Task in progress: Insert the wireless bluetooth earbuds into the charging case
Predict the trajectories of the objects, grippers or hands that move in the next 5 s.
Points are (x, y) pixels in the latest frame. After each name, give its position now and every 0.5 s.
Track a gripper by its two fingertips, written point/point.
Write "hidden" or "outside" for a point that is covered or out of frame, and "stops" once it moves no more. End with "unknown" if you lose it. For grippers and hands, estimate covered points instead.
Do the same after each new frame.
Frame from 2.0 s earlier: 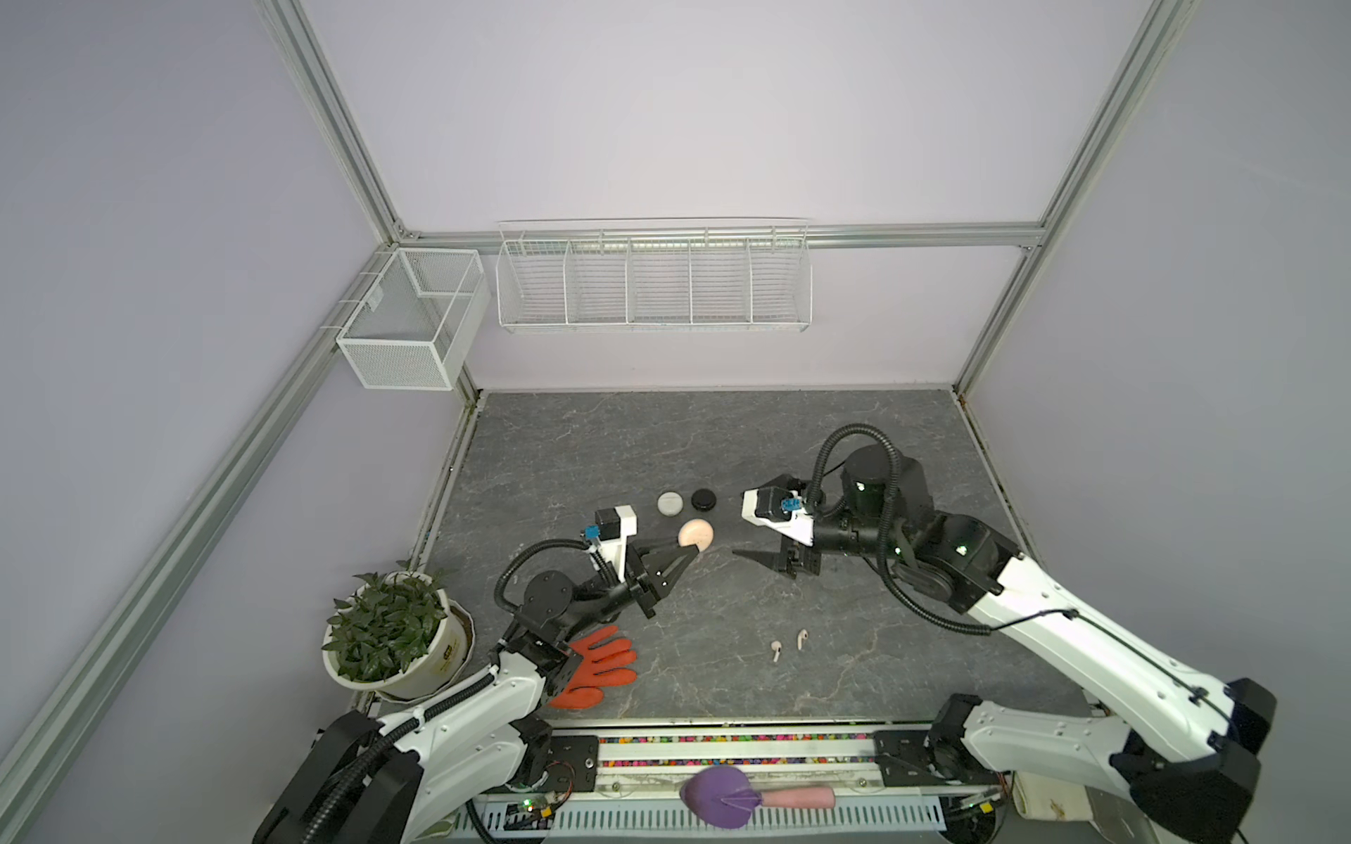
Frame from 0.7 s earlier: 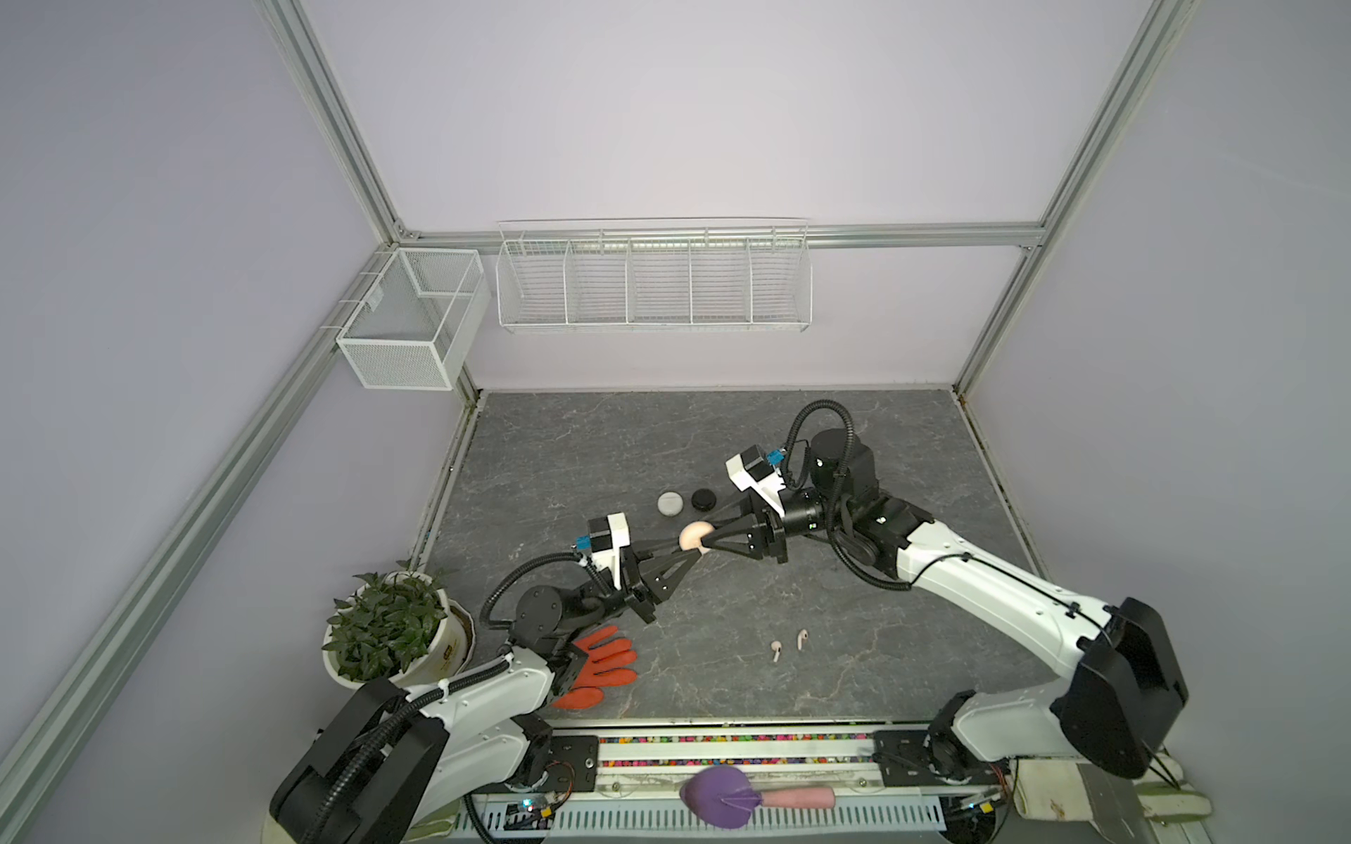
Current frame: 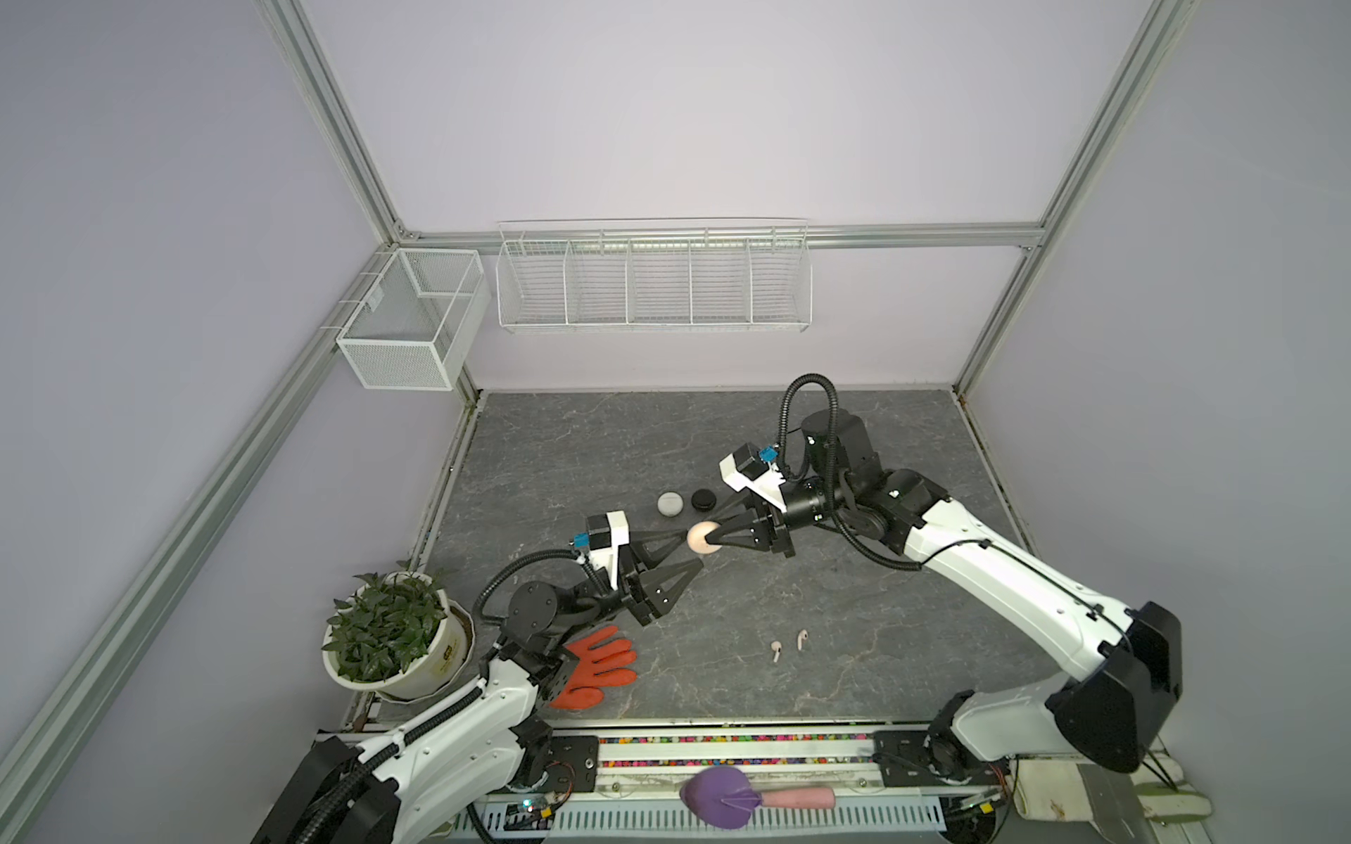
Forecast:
left gripper: (684, 534)/(705, 561) (702, 542)/(721, 573) (711, 542)/(730, 554) (711, 544)/(730, 553) (711, 546)/(728, 556) (711, 548)/(727, 559) (708, 550)/(725, 561) (700, 554)/(717, 561) (690, 562)/(711, 569) stops
right gripper: (705, 538)/(711, 527) (719, 542)/(725, 531) (720, 542)/(726, 532) (724, 555)/(722, 517) (722, 552)/(724, 524) (720, 549)/(726, 530) (715, 536)/(724, 531) (714, 548)/(724, 539) (765, 618)/(778, 618) (771, 648)/(788, 648) (769, 653)/(784, 653)

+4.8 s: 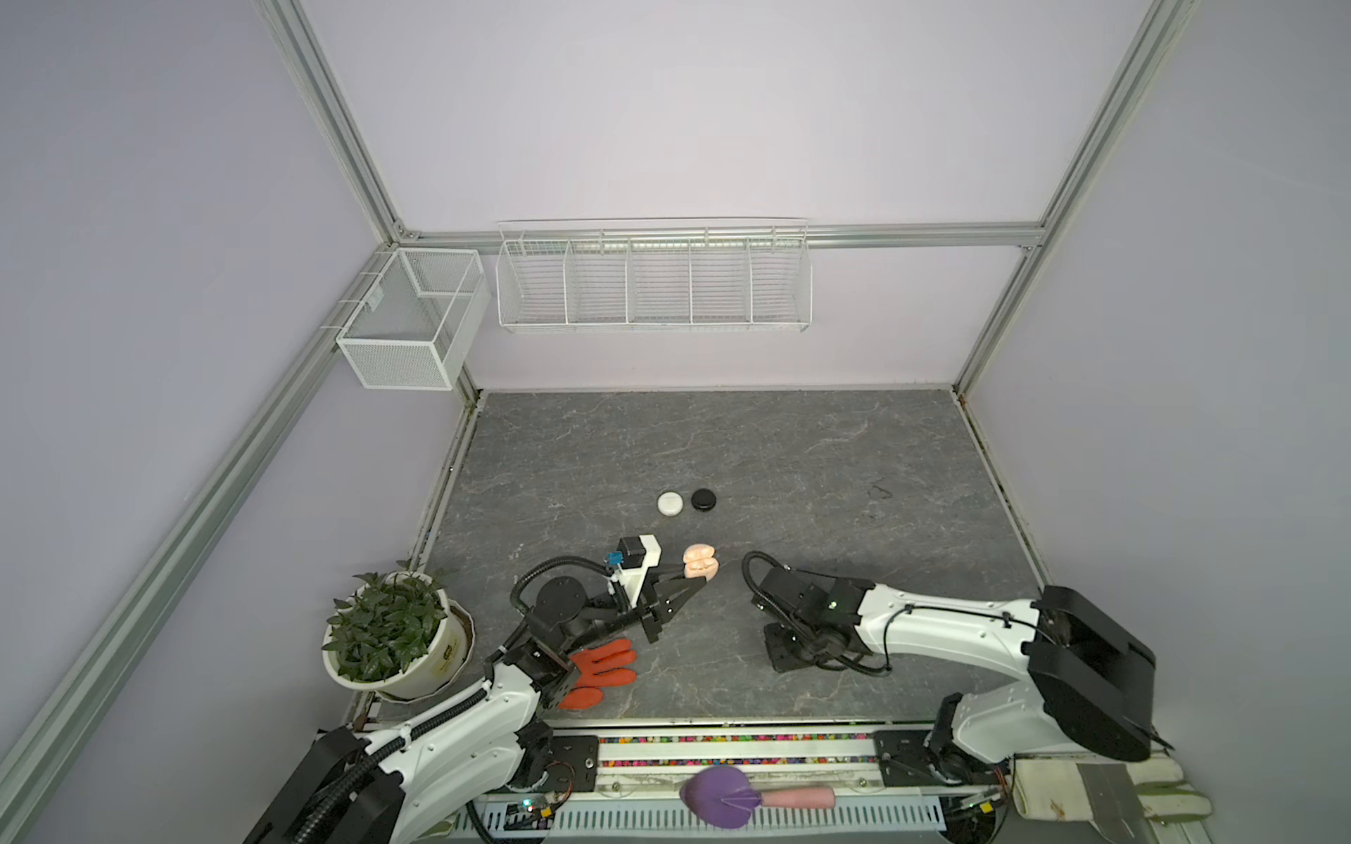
pink charging case: (701, 561) (701, 561) (697, 557) (696, 551) (700, 542) stops
left gripper: (688, 570)/(707, 580) (688, 570)/(707, 580) (685, 567)/(704, 575) (686, 562)/(705, 568) (689, 554)/(708, 559) stops
right gripper: (770, 654)/(785, 654) (766, 652)/(781, 652) (768, 651)/(778, 651) (765, 631)/(774, 631) (759, 591)/(767, 589) (753, 551)/(759, 549) (733, 540)/(739, 536) (709, 536)/(715, 533) (697, 532)/(703, 530) stops

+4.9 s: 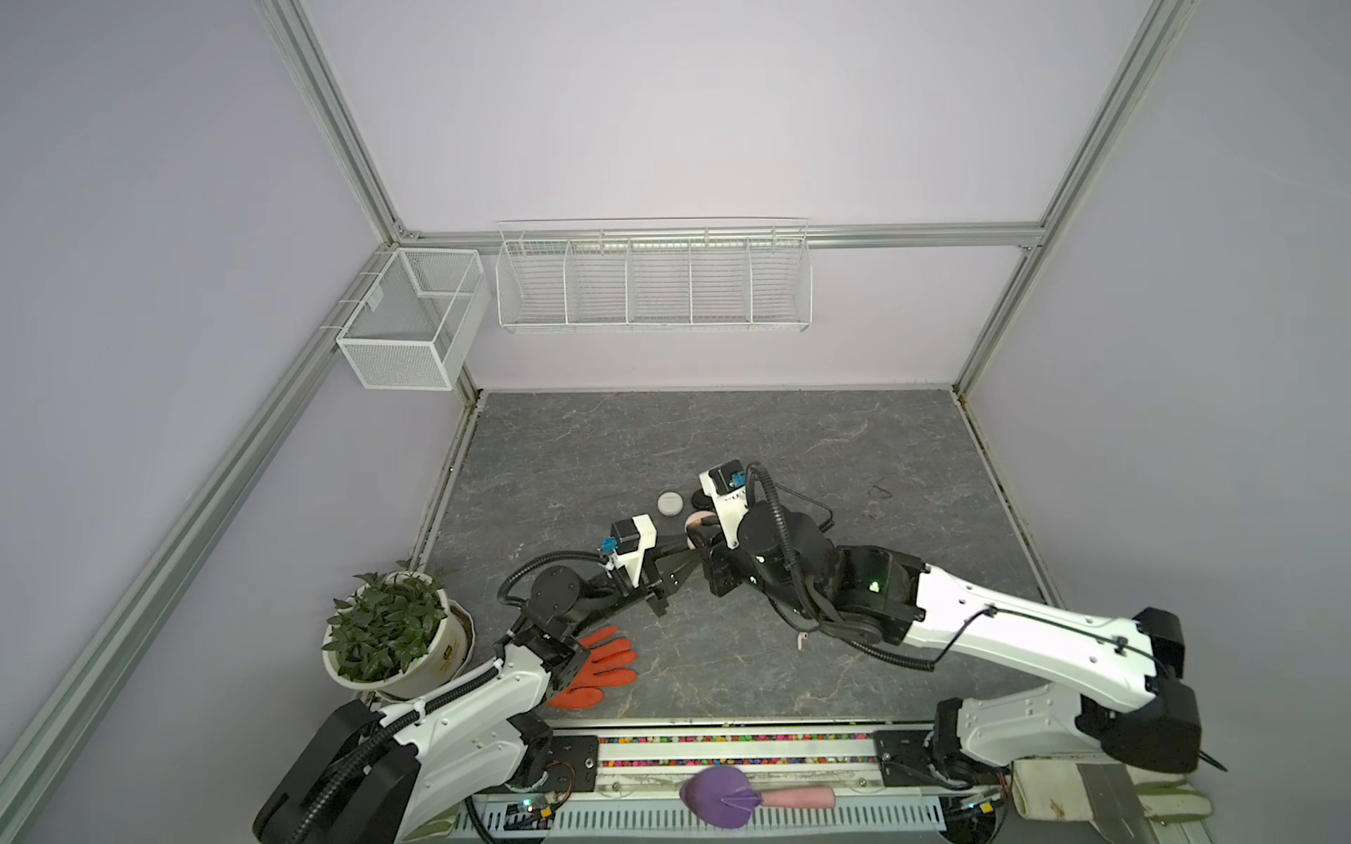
right gripper: (690, 532)/(699, 527) (708, 537)/(720, 531) (727, 541)/(741, 535) (747, 552)/(761, 545) (786, 592)/(798, 588) (801, 639)/(814, 638) (796, 639)/(810, 639) (792, 638)/(806, 638) stops

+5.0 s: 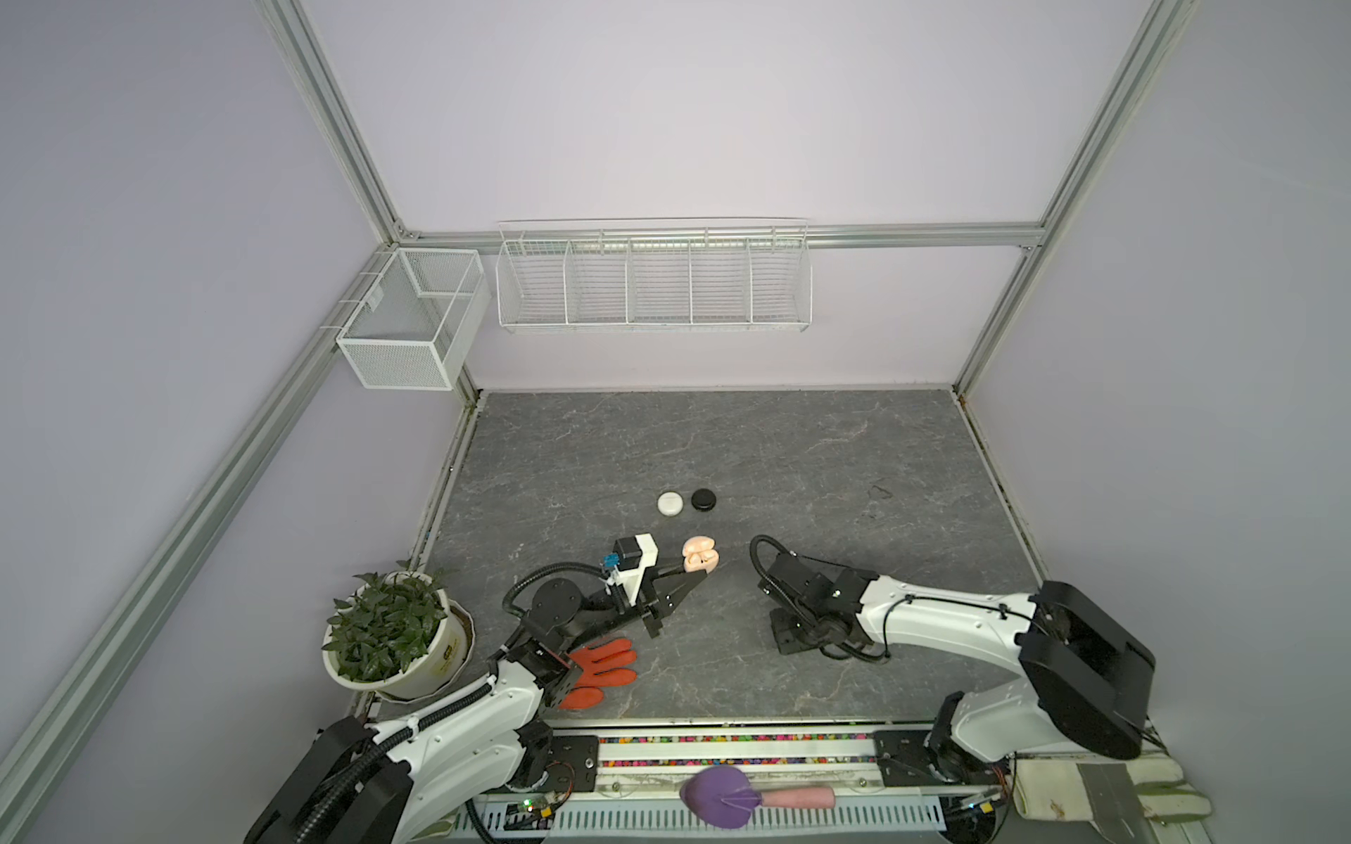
right gripper: (785, 635)/(798, 635) (778, 628)/(790, 628) (770, 622)/(783, 622) stops

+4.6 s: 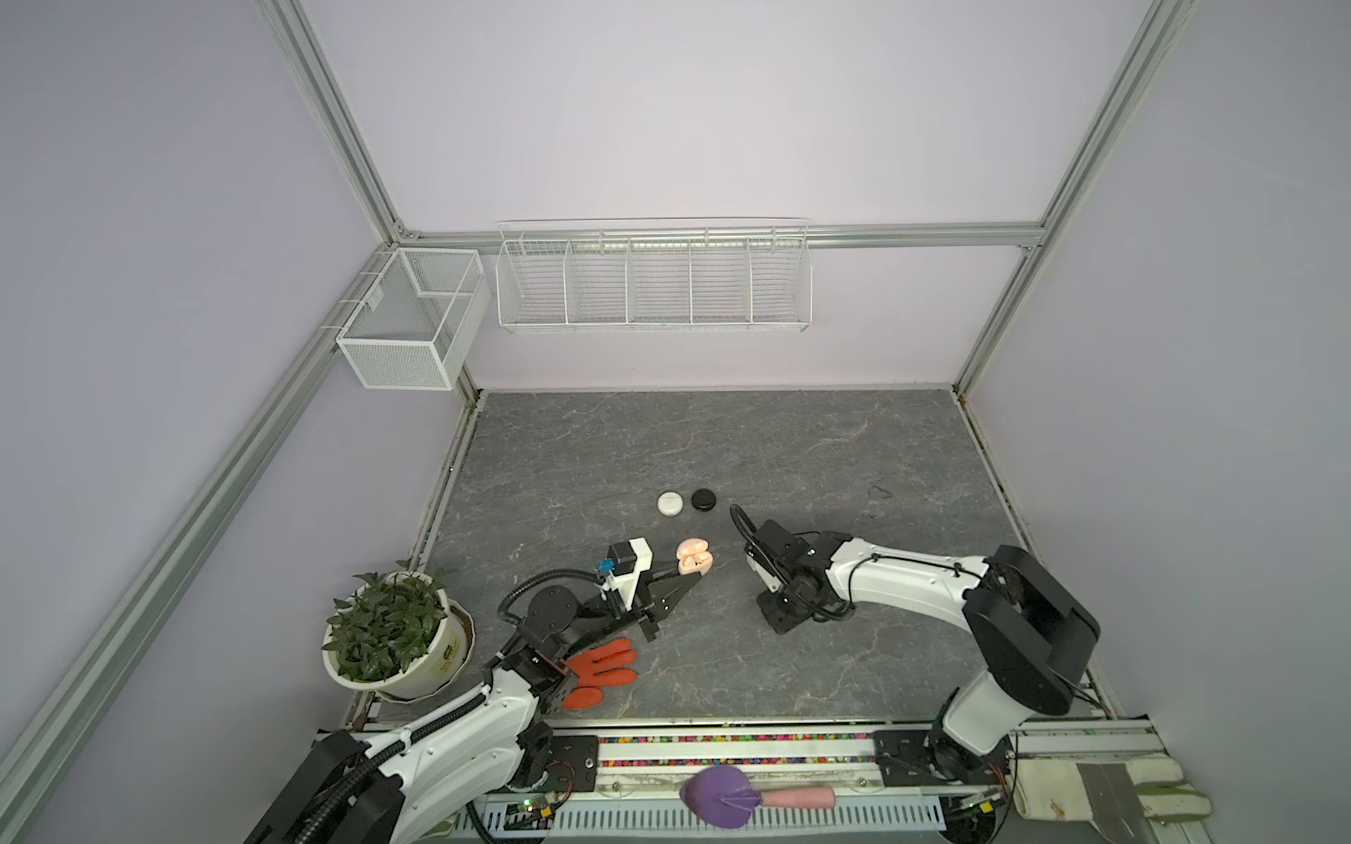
pink charging case: (695, 555) (695, 555) (695, 555) (695, 555) (693, 552) (697, 549) (695, 536) (695, 521) stops
pale earbud A: (690, 563) (690, 563) (690, 563) (690, 563) (689, 560) (690, 555) (690, 542) (688, 530) stops
left gripper: (682, 568)/(703, 572) (682, 567)/(703, 571) (682, 566)/(703, 570) (682, 565)/(703, 570) (680, 563)/(702, 567) (684, 559)/(705, 563) (682, 546)/(705, 551) (682, 536)/(705, 538) stops
right gripper: (770, 616)/(777, 620) (768, 614)/(775, 618) (766, 612)/(773, 615) (764, 610)/(770, 612) (761, 604)/(768, 606) (760, 601)/(766, 603) (760, 587)/(766, 587) (745, 525)/(749, 521) (737, 500)/(741, 494) (728, 482)/(732, 475) (717, 495)/(722, 488)

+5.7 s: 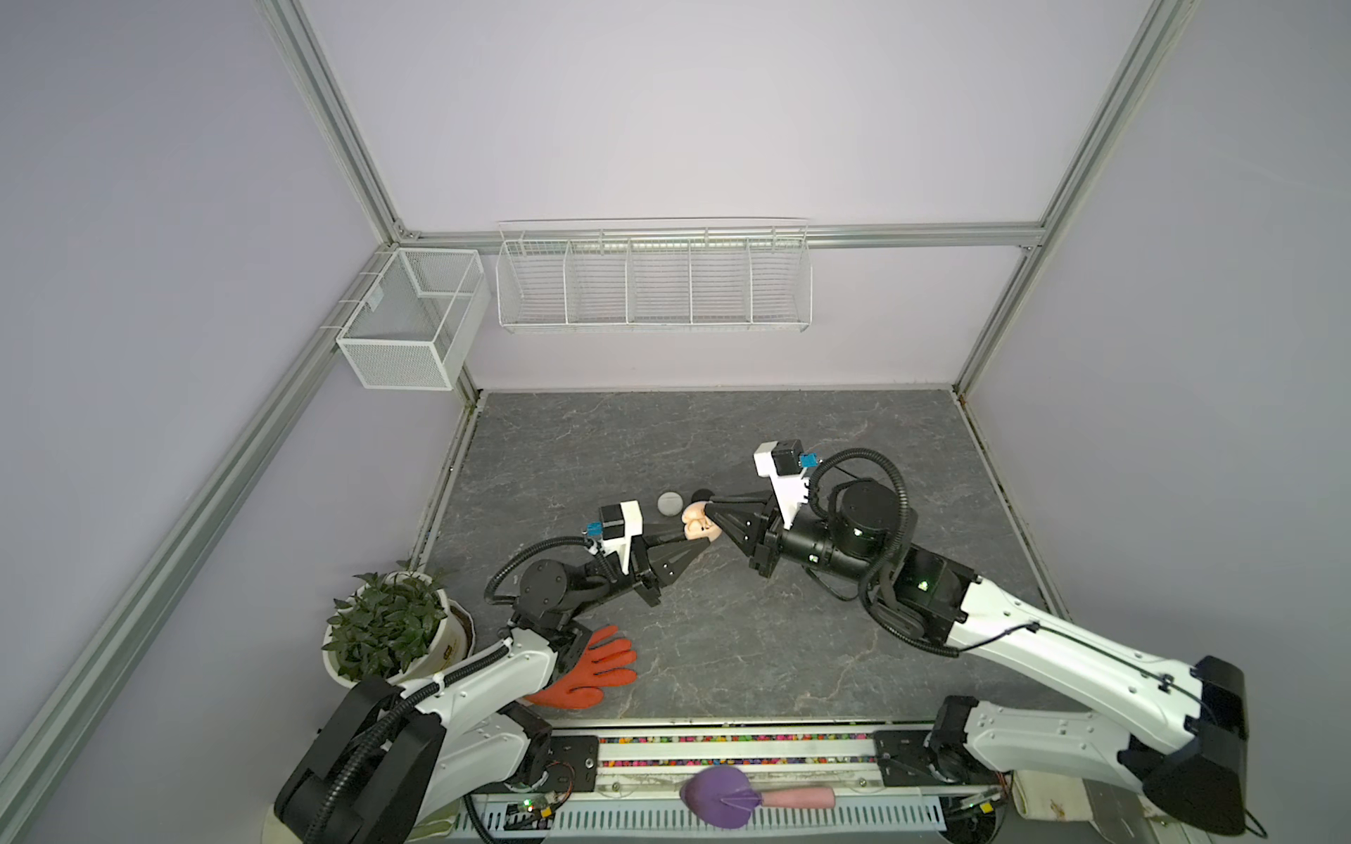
pink charging case: (701, 521) (700, 521) (698, 521) (697, 521) (717, 543) (725, 557) (729, 557) (733, 551) (735, 551) (735, 555) (736, 537)
pale earbud B: (707, 519) (707, 522) (705, 524) (705, 527) (724, 546) hidden hidden hidden hidden hidden hidden
left gripper: (688, 536)/(711, 540) (688, 536)/(711, 540) (686, 536)/(709, 538) (686, 534)/(709, 538) (705, 549)/(724, 563) (714, 559)/(731, 578) (718, 559)/(735, 573) (720, 555)/(739, 565) (722, 555)/(741, 563) (722, 557)/(741, 570) (711, 533)/(731, 552)
right gripper: (703, 511)/(709, 504) (703, 513)/(707, 506) (701, 514)/(706, 506) (701, 521)/(709, 506) (728, 530)/(748, 500) (726, 569)/(734, 545) (738, 575)/(748, 547) (745, 576)/(758, 544) (730, 565)/(737, 540) (728, 561)/(737, 549) (729, 542)/(738, 529)

